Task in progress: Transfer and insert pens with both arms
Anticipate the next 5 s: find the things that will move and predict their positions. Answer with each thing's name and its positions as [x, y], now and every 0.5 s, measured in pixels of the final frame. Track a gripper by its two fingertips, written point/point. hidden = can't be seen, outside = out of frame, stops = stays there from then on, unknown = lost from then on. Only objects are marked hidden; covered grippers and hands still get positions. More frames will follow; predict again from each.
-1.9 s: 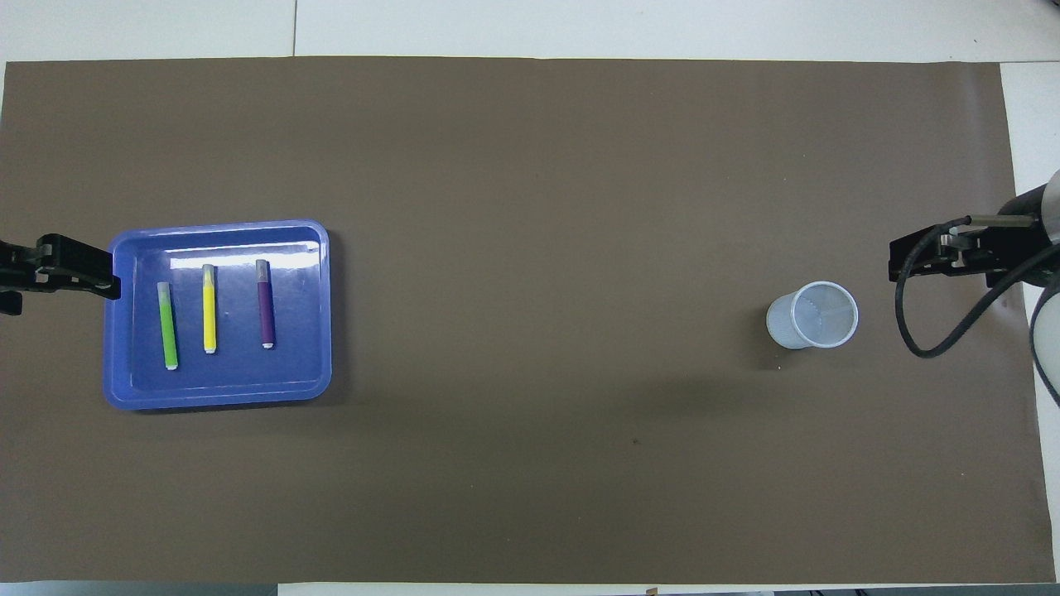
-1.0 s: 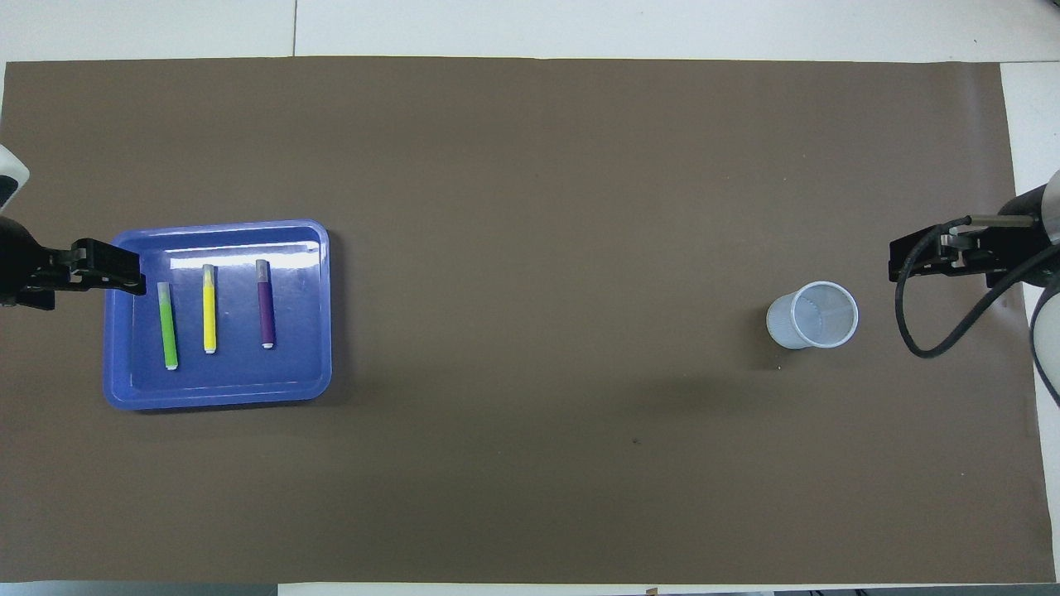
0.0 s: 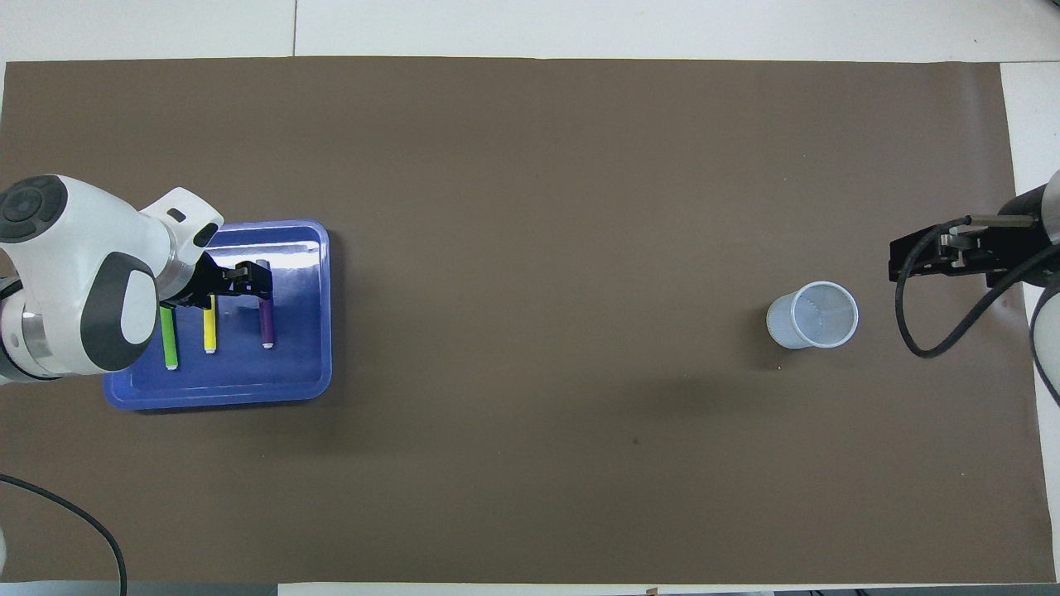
purple pen: [265, 303] [265, 303] [265, 303] [264, 303] [263, 303] [258, 299] [245, 288] [237, 282] [272, 283] [325, 260] [391, 275]
robot's left gripper: [265, 291]/[211, 300] [272, 288]/[221, 298] [282, 289]/[234, 299] [275, 292]/[248, 297] [267, 294]/[257, 296] [263, 289]/[253, 291] [250, 278]/[239, 281] [241, 268]/[231, 275] [274, 272]/[268, 285] [325, 240]/[325, 256] [395, 263]/[397, 279]
robot's right gripper: [989, 275]/[897, 269] [989, 275]/[897, 269] [989, 275]/[897, 269] [989, 275]/[897, 269] [989, 275]/[897, 269] [989, 275]/[897, 269] [987, 275]/[895, 270] [901, 267]/[821, 260] [777, 249]/[703, 241] [654, 242]/[580, 219] [556, 269]/[477, 241]

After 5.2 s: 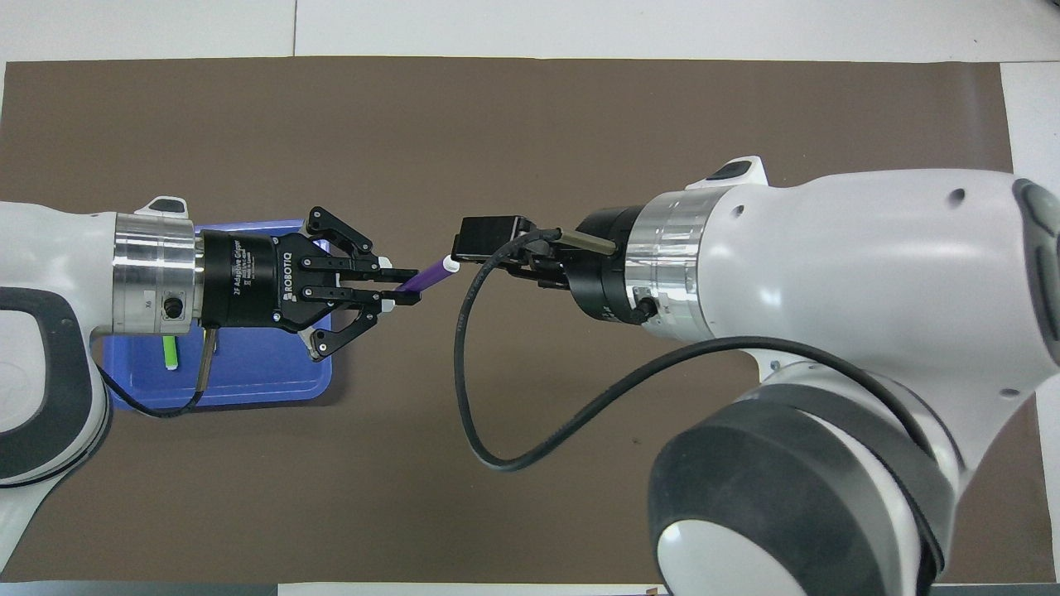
purple pen: [419, 281] [424, 298] [424, 303] [424, 305] [435, 297] [487, 262] [610, 245] [750, 277] [834, 295] [847, 298] [833, 306]
robot's left gripper: [413, 277]/[414, 292] [422, 294]/[423, 310] [424, 296]/[425, 312] [422, 294]/[424, 310] [421, 292]/[424, 310] [377, 245]/[390, 329] [348, 262]/[354, 347] [305, 274]/[300, 356] [242, 270]/[221, 346] [203, 281]/[163, 342] [197, 290]/[139, 326]
robot's right gripper: [541, 273]/[463, 248] [495, 288]/[416, 281] [478, 285]/[414, 282] [451, 281]/[434, 281] [451, 281]/[434, 280] [509, 242]/[493, 241] [625, 221]/[610, 220] [763, 253]/[749, 254] [874, 278]/[860, 281] [871, 276]/[857, 280] [851, 290]/[838, 293]

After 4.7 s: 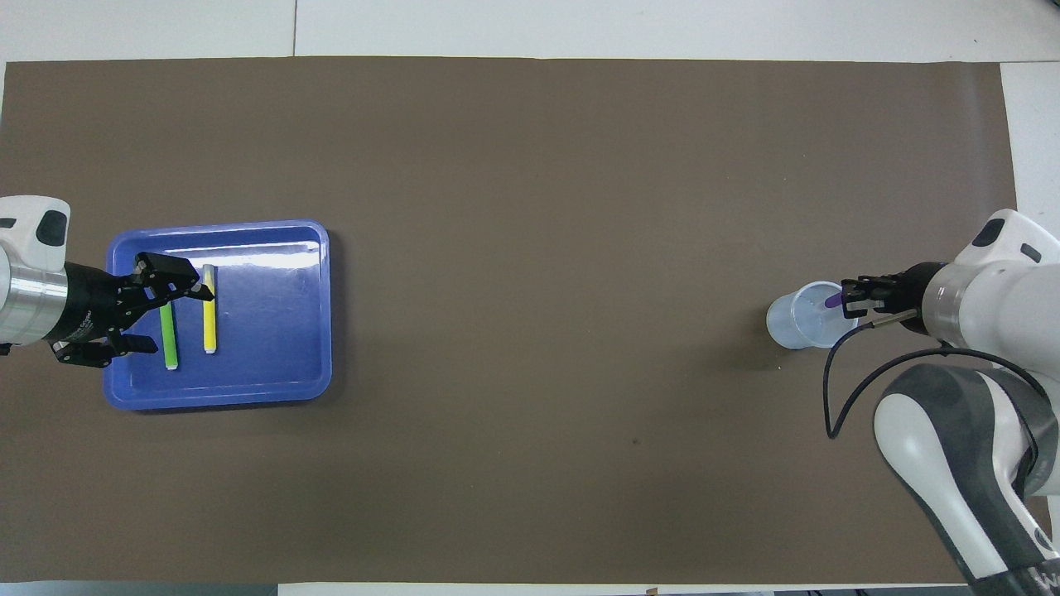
purple pen: [838, 300] [830, 311] [831, 313] [834, 310] [808, 325] [806, 319] stops
yellow pen: [209, 308] [209, 308] [209, 308] [209, 308] [209, 308] [209, 308] [208, 308] [203, 305] [190, 295] [193, 277] [228, 255]
robot's left gripper: [204, 293]/[152, 341] [203, 289]/[143, 316] [229, 299]/[173, 320] [236, 309]/[184, 323] [233, 311]/[188, 319] [229, 311]/[185, 315] [217, 307]/[197, 309] [212, 306]/[201, 307] [188, 292]/[176, 293] [192, 276]/[181, 281] [236, 244]/[229, 256]
robot's right gripper: [859, 282]/[846, 285] [850, 295]/[837, 298] [851, 298]/[839, 301] [861, 297]/[829, 304] [891, 279]/[826, 293] [931, 270]/[858, 277] [967, 255]/[885, 256] [985, 242]/[895, 243] [997, 250]/[906, 249] [1013, 266]/[920, 264] [1033, 269]/[936, 267]

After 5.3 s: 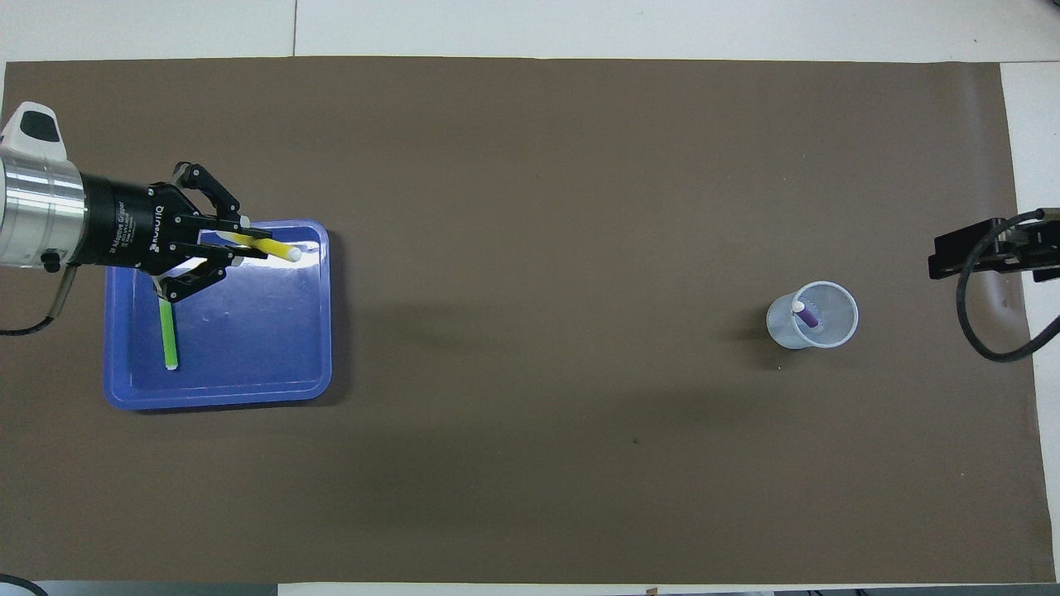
yellow pen: [258, 243] [352, 231] [483, 283] [526, 310] [523, 309] [520, 308] [546, 302] [576, 296] [649, 292] [785, 292] [835, 294]
robot's left gripper: [263, 233]/[260, 249] [352, 214]/[354, 231] [481, 267]/[484, 285] [527, 305]/[532, 322] [521, 298]/[527, 315] [518, 296]/[525, 312] [515, 290]/[521, 305] [506, 276]/[522, 313] [463, 246]/[501, 325] [392, 234]/[425, 309] [320, 268]/[340, 343]
robot's right gripper: [1038, 268]/[939, 266] [1002, 268]/[907, 267] [848, 245]/[771, 227] [690, 250]/[609, 232] [614, 275]/[532, 269] [582, 287]/[516, 288] [543, 276]/[526, 276] [547, 273]/[531, 273] [670, 265]/[655, 266] [829, 263]/[815, 266] [891, 274]/[877, 278]

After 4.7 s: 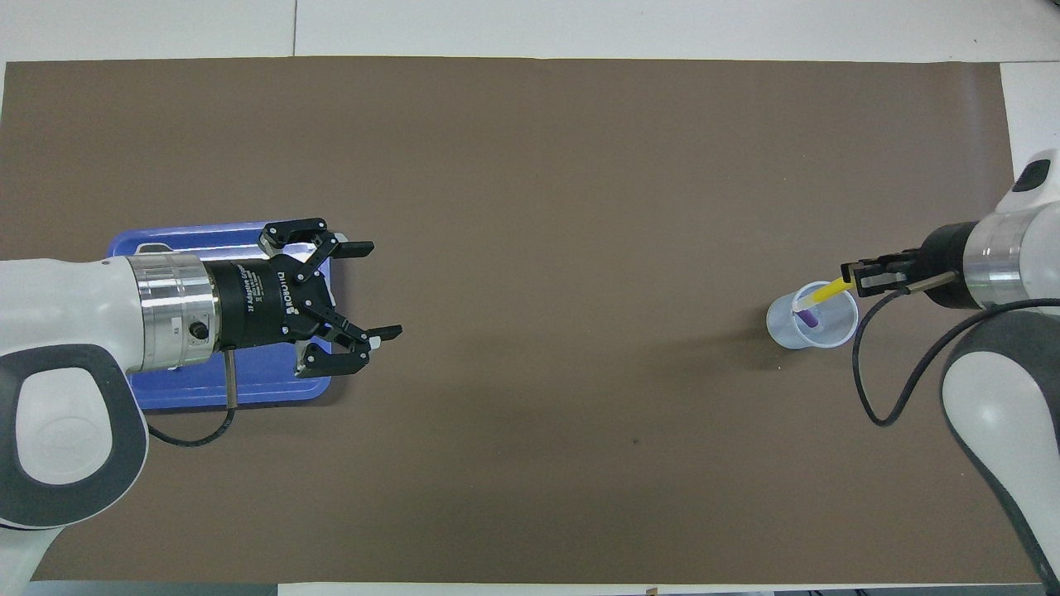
yellow pen: [826, 291] [839, 295] [844, 299] [829, 301] [825, 303] [825, 312] [825, 321] stops
robot's left gripper: [369, 249]/[395, 325] [280, 266]/[300, 340] [193, 272]/[197, 349] [164, 291]/[138, 359] [168, 302]/[112, 333] [193, 311]/[135, 318] [192, 312]/[150, 315] [184, 310]/[157, 311] [173, 310]/[162, 310] [158, 307]/[148, 307] [155, 300]/[144, 303]
robot's right gripper: [859, 267]/[846, 270] [889, 275]/[875, 280] [870, 279]/[857, 283] [851, 284]/[839, 288] [848, 283]/[836, 287] [873, 277]/[823, 292] [932, 255]/[863, 271] [997, 239]/[917, 245] [1026, 232]/[938, 232] [1010, 245]/[920, 244] [1002, 246]/[912, 246]

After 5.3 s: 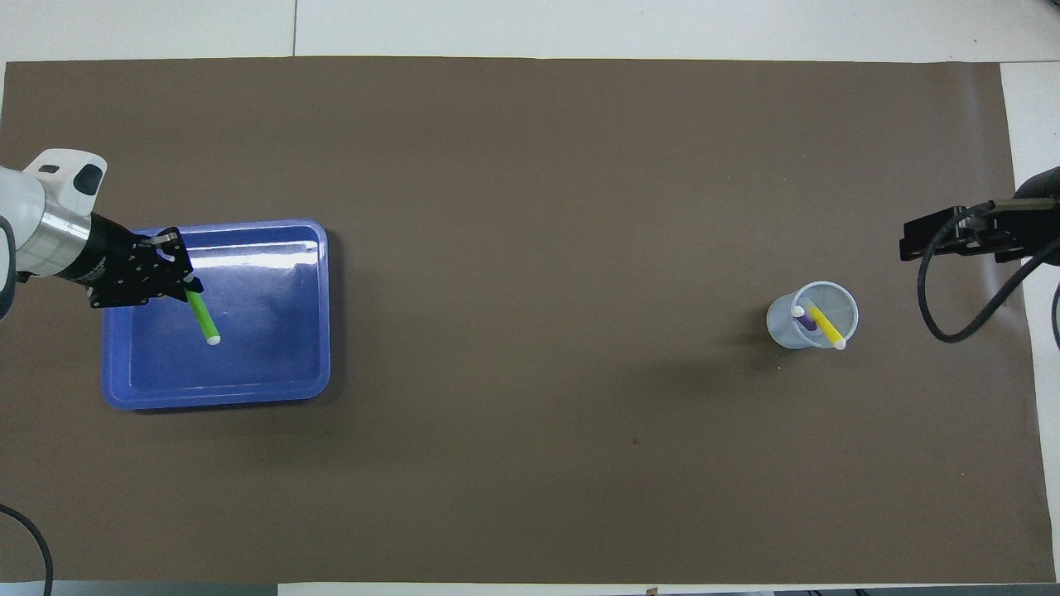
green pen: [194, 301] [296, 285] [384, 287] [467, 310] [497, 326] [495, 326] [495, 326] [494, 326] [495, 326] [570, 293] [677, 272]
robot's left gripper: [195, 285]/[186, 291] [288, 270]/[284, 284] [375, 276]/[374, 292] [471, 308]/[473, 324] [487, 322]/[490, 337] [486, 320]/[490, 336] [485, 319]/[489, 335] [484, 318]/[488, 333] [476, 301]/[487, 344] [413, 262]/[439, 346] [329, 247]/[353, 327]
robot's right gripper: [998, 250]/[908, 248] [974, 250]/[884, 250] [811, 245]/[736, 230] [679, 233]/[607, 208] [577, 272]/[497, 256] [551, 302]/[464, 300] [537, 308]/[470, 310] [514, 304]/[497, 304] [514, 302]/[497, 303] [581, 273]/[565, 274] [728, 252]/[714, 254]

